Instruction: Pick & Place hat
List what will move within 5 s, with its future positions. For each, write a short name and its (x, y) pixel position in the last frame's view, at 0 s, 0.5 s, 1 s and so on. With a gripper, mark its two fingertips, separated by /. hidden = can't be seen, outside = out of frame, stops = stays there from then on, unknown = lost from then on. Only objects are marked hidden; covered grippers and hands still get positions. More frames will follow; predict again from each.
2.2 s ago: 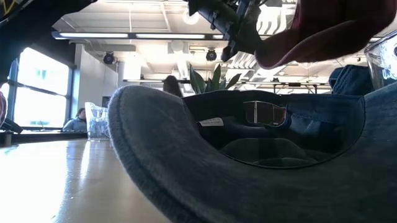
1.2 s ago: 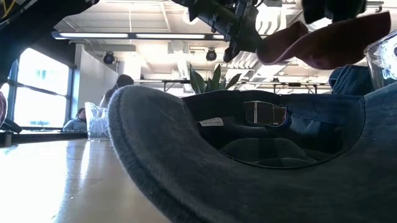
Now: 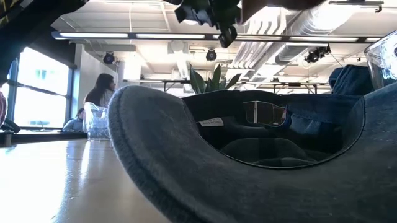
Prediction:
red cap: (285, 1) hidden hidden hidden hidden (383, 5) hidden hidden hidden hidden hidden
robot's left gripper: (247, 10)/(247, 10) outside outside outside (256, 16)/(255, 7) (220, 63)/(221, 52) (213, 61)/(211, 52) (216, 54)/(213, 43) outside outside (253, 4)/outside

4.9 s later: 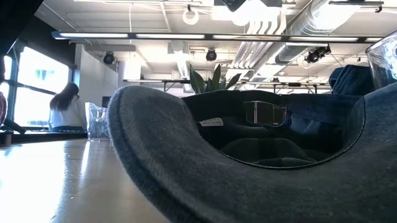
robot's left gripper: outside (251, 16)/(249, 6) (252, 16)/(248, 7) (250, 20)/(247, 11) (250, 20)/(247, 12) outside outside outside (268, 7)/(268, 7) (259, 15)/(259, 15) (252, 18)/(252, 18)

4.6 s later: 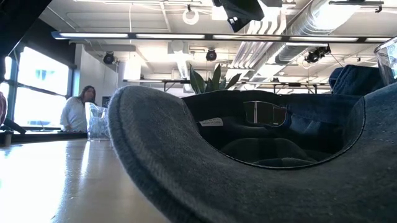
robot's left gripper: (258, 15)/(258, 15) (252, 18)/(252, 18) (254, 18)/(254, 18) (251, 20)/(251, 20) (248, 28)/(248, 28) (254, 26)/(254, 26) (251, 31)/(251, 31) (246, 23)/(246, 23) (245, 18)/(245, 18) (221, 8)/(221, 8) (210, 23)/(210, 23)
robot's right gripper: outside outside outside outside outside outside outside outside outside outside (313, 69)/(339, 91)

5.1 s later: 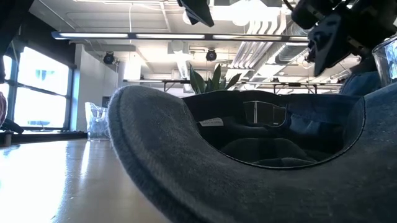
blue denim cap: (261, 155) (261, 155) (261, 155) (272, 142) (266, 137) stops
dark blue cloth item: (362, 92) (363, 91) (360, 90) (285, 79) (258, 71) hidden hidden hidden hidden hidden hidden
robot's left gripper: (210, 24)/(210, 24) (210, 23)/(210, 23) (215, 18)/(215, 18) (202, 7)/(202, 7) outside outside outside (189, 32)/(189, 32) (224, 53)/(224, 53) (220, 48)/(219, 45) (233, 85)/(225, 80)
robot's right gripper: (320, 74)/(345, 93) (355, 68)/(387, 83) (331, 81)/(359, 96) (252, 44)/(253, 46) (244, 37)/(245, 37) (244, 49)/(244, 50) (268, 82)/(268, 86) (274, 31)/(271, 45) (300, 51)/(294, 62) (305, 52)/(291, 71) (302, 81)/(287, 91)

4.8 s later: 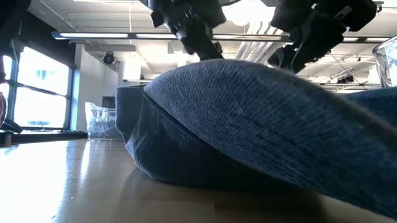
robot's left gripper: (228, 66)/(221, 58) (254, 80)/(248, 77) (257, 97)/(250, 94) (251, 102)/(245, 99) (240, 93)/(240, 93) (237, 96)/(237, 96) (241, 89)/(241, 89) (243, 80)/(243, 80) (207, 87)/(211, 74) (207, 114)/(216, 102) (220, 117)/(230, 108)
robot's right gripper: (293, 65)/(278, 77) (306, 86)/(298, 91) (304, 72)/(304, 72) (309, 71)/(308, 72) (314, 81)/(310, 84) (317, 73)/(311, 83) (297, 74)/(292, 85) (287, 85)/(282, 89) (289, 82)/(289, 82) (292, 81)/(292, 82) (287, 80)/(287, 81)

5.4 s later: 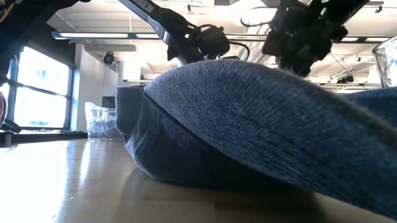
robot's left gripper: (228, 117)/(235, 111) (207, 111)/(211, 108) (232, 112)/(244, 100) (236, 126)/(247, 114) (217, 98)/(224, 91) (263, 84)/(271, 72) (220, 138)/(231, 135) (224, 113)/(233, 109) (237, 146)/(242, 145) (250, 121)/(253, 120) (241, 126)/(244, 125)
robot's right gripper: (268, 94)/(267, 95) (294, 94)/(294, 95) (319, 66)/(319, 66) (285, 117)/(285, 117) (266, 130)/(273, 133) (273, 83)/(279, 95) (295, 132)/(295, 132) (292, 117)/(292, 118) (297, 108)/(298, 109) (284, 119)/(290, 127) (269, 122)/(270, 125)

